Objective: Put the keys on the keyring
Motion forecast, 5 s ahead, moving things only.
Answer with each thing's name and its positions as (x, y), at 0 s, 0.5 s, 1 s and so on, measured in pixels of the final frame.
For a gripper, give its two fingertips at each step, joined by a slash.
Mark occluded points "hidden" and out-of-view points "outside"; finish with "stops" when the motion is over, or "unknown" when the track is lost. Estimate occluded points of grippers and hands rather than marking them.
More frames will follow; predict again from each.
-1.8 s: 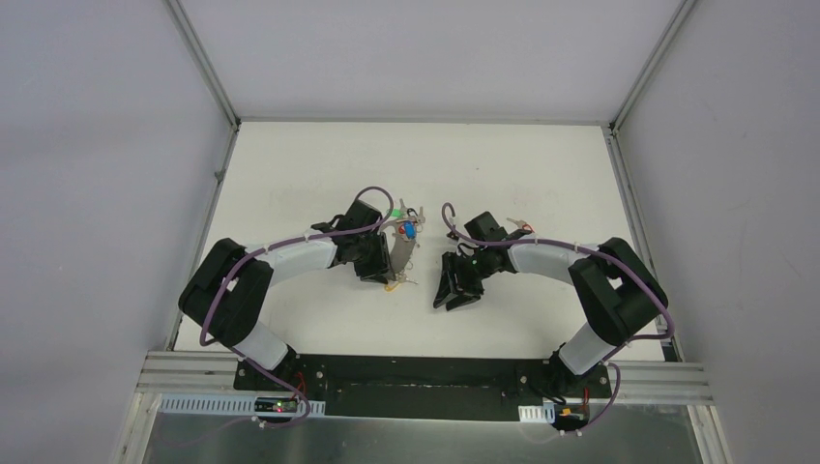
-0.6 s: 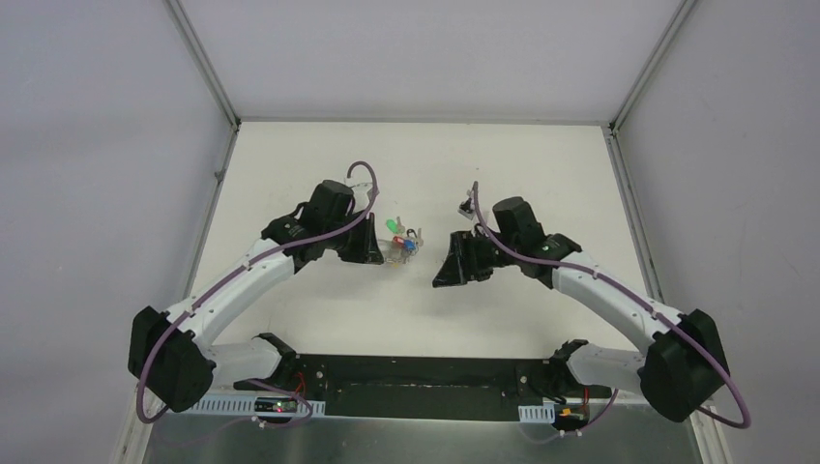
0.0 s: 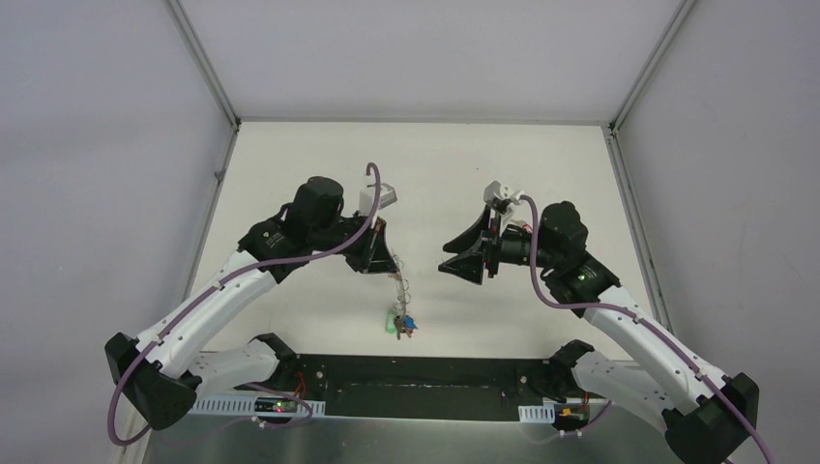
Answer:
metal keyring plate with tagged keys: (401, 299) (427, 303) (432, 302) (433, 300) (435, 303) (437, 310) stops
robot's left gripper: (401, 263)/(401, 263) (428, 271)/(428, 271) (436, 274)/(436, 274) (436, 273)/(436, 274) (427, 268)/(428, 282) (440, 285)/(439, 293) (440, 290)/(440, 293) (445, 296)/(445, 297) (441, 290)/(441, 290) stops
robot's right gripper: (438, 265)/(442, 249) (438, 272)/(439, 263) (437, 278)/(437, 267) (434, 278)/(434, 278) (438, 287)/(438, 287) (439, 294)/(439, 294) (439, 295)/(439, 295) (440, 297)/(440, 297) (439, 296)/(439, 279) stops

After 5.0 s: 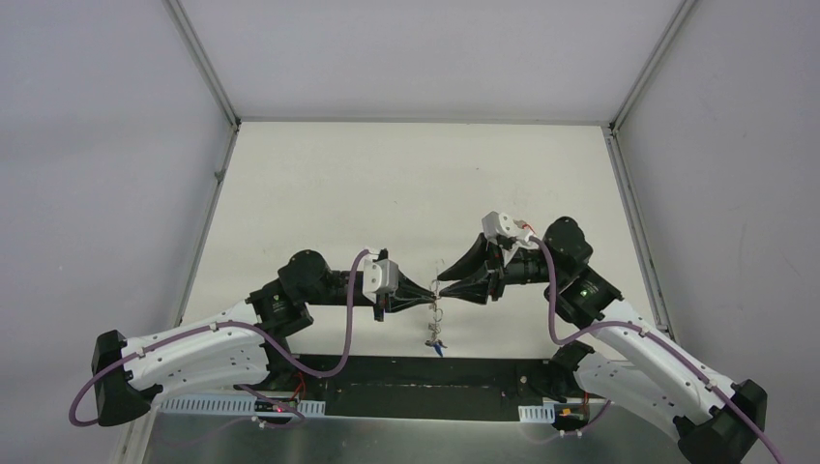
metal keyring plate with tagged keys: (436, 311) (436, 310) (433, 308) (429, 308) (429, 310) (431, 311) (435, 315) (439, 320) (444, 328) (442, 316) (452, 287)
robot's left gripper: (436, 292)/(436, 292) (436, 292)/(436, 292) (436, 292)/(436, 292) (435, 293)/(435, 293) (435, 295)/(435, 295) (433, 289)/(433, 304) (415, 263)/(420, 313) (405, 258)/(418, 300) (402, 261)/(413, 305) (396, 261)/(410, 302) (378, 261)/(401, 290)
robot's right gripper: (438, 292)/(437, 280) (443, 293)/(442, 282) (437, 296)/(436, 293) (434, 296)/(434, 296) (433, 298)/(433, 297) (433, 294)/(433, 294) (434, 298)/(434, 298) (447, 309)/(447, 309) (452, 316)/(452, 316) (445, 293)/(445, 293) (447, 261)/(447, 261)

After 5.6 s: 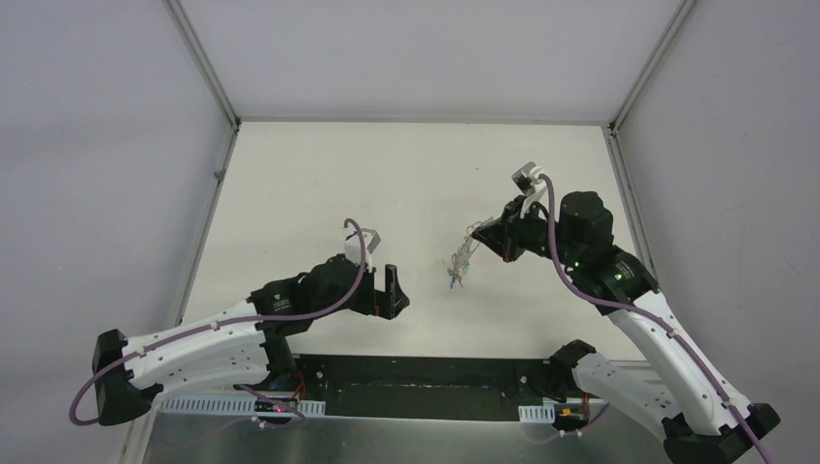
metal keyring plate with tagged keys: (463, 253) (519, 236) (553, 238) (571, 255) (555, 255) (552, 254) (549, 259) (536, 255) (519, 259) (506, 269) (497, 276)
key with red tag: hidden (523, 228) (523, 228) (525, 228) (529, 231) (527, 228) hidden hidden (419, 305) (406, 315) (406, 315)
robot's left gripper: (379, 285)/(408, 300) (410, 278)/(440, 285) (476, 245)/(500, 252) (512, 215)/(528, 222) (522, 215)/(534, 223) (521, 216)/(524, 218) (493, 232)/(493, 232) (449, 278)/(449, 278) (405, 304)/(407, 305) (402, 277)/(429, 291) (385, 296)/(408, 296)
robot's right gripper: (474, 231)/(474, 231) (536, 201)/(536, 201) (583, 201)/(583, 201) (588, 215)/(588, 215) (583, 217)/(583, 217) (576, 220)/(576, 220) (570, 221)/(570, 221) (558, 221)/(558, 221) (537, 221)/(537, 221) (518, 235)/(518, 235) (512, 248)/(512, 248)

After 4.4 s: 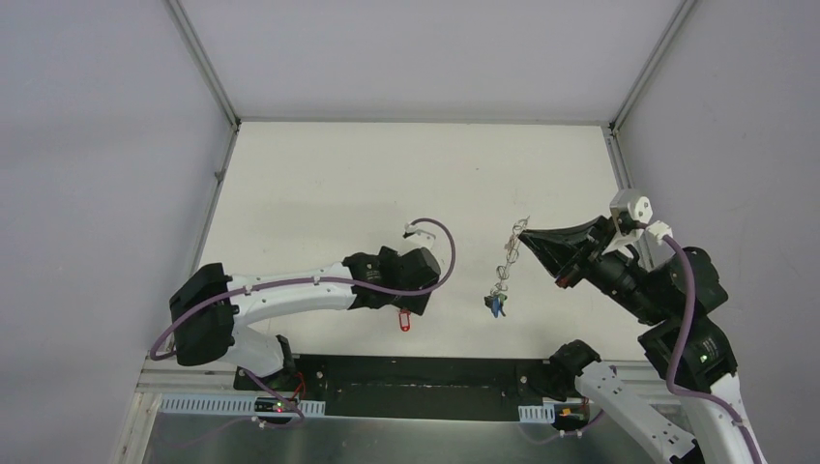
metal keyring plate with tagged keys: (507, 268) (498, 274) (490, 281) (487, 281) (485, 282) stops
key with red tag: (406, 315) (406, 315) (406, 315) (406, 315) (406, 315) (406, 315) (406, 315) (406, 315) (406, 315) (403, 305) (398, 264)
robot's left gripper: (395, 284)/(421, 298) (390, 283)/(417, 286) (370, 327)/(381, 319) (385, 314)/(396, 308) (394, 318)/(400, 315) (398, 315)/(403, 312) (400, 307)/(405, 303) (402, 306)/(404, 305) (401, 306)/(401, 306) (398, 294)/(398, 294) (393, 248)/(393, 248)
robot's right gripper: (520, 230)/(520, 230) (514, 247)/(514, 247) (504, 254)/(504, 254) (499, 257)/(499, 257) stops

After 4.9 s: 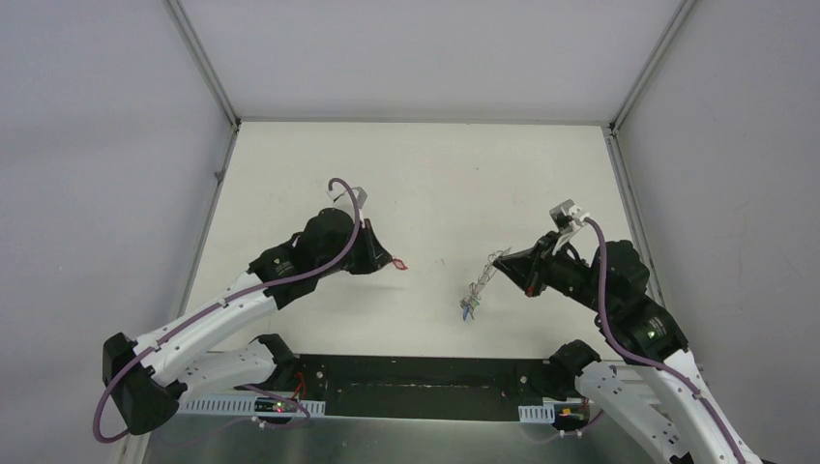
metal keyring plate with tagged keys: (482, 283) (472, 291) (463, 299) (454, 305) (456, 308) (456, 311) (455, 311) (456, 305) stops
key with red tag: (396, 263) (408, 273) (420, 282) (432, 291) (443, 301) (447, 298) (448, 296) (452, 292) stops
robot's left gripper: (394, 253)/(394, 253) (402, 250)/(402, 250) (427, 274)/(427, 274) (438, 280)/(438, 280) (449, 293)/(449, 293) (455, 290)/(455, 290) (456, 287)/(456, 287) (458, 283)/(458, 283) stops
robot's right gripper: (494, 260)/(494, 260) (477, 263)/(477, 263) (463, 277)/(463, 277) (463, 289)/(463, 289) (464, 293)/(464, 293) (464, 295)/(464, 295) (463, 296)/(463, 296) (464, 287)/(464, 287) stops

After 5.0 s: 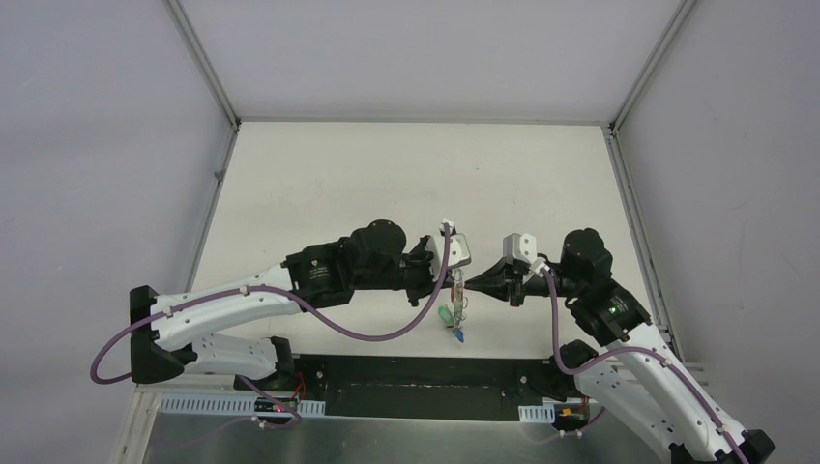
key with red tag: (452, 290) (456, 290) (452, 288) (451, 288) (452, 286) (454, 282) (452, 276) (447, 273) (439, 277) (408, 301) hidden
robot's left gripper: (460, 281)/(460, 281) (463, 282)/(463, 282) (460, 278)/(460, 278) (457, 277)/(457, 277) (458, 277)/(458, 277) (464, 268)/(464, 268) (463, 264)/(463, 264) (455, 262)/(455, 262) (445, 266)/(445, 266) (413, 292)/(413, 292) (393, 289)/(400, 298)

